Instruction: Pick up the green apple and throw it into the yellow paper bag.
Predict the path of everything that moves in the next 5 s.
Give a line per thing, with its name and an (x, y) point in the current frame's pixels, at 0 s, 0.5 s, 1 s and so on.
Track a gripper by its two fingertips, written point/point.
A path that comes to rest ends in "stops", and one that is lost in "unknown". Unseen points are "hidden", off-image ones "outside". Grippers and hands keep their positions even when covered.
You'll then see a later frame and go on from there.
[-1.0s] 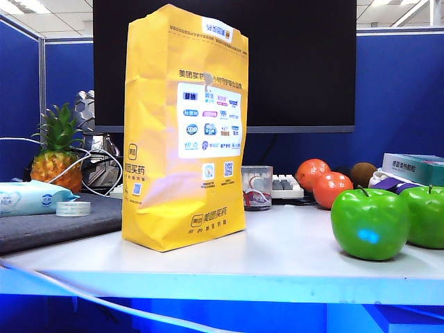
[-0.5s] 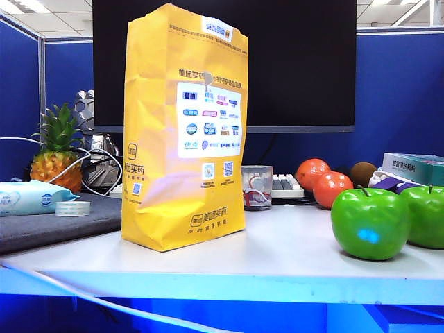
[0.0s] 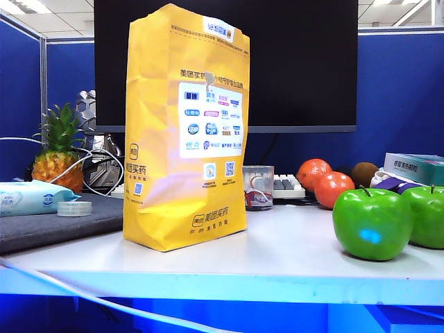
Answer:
green apple: (429, 216) (429, 216) (429, 216) (429, 216) (428, 212) (436, 205) (410, 153) hidden (219, 5) (209, 1) hidden
black robot gripper: outside (409, 116)/(443, 119) (424, 152)/(443, 153) (422, 178)/(443, 180) (398, 197)/(443, 201) (411, 203)/(443, 200) (388, 144)/(439, 142) outside (208, 1)/(234, 12) outside outside

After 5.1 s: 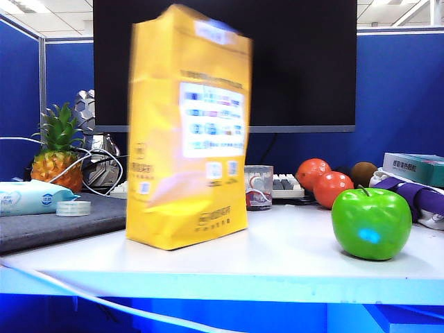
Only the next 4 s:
black robot gripper: outside outside outside (355, 45)/(405, 61) (371, 87)/(422, 99) (402, 109)/(443, 121) outside outside outside

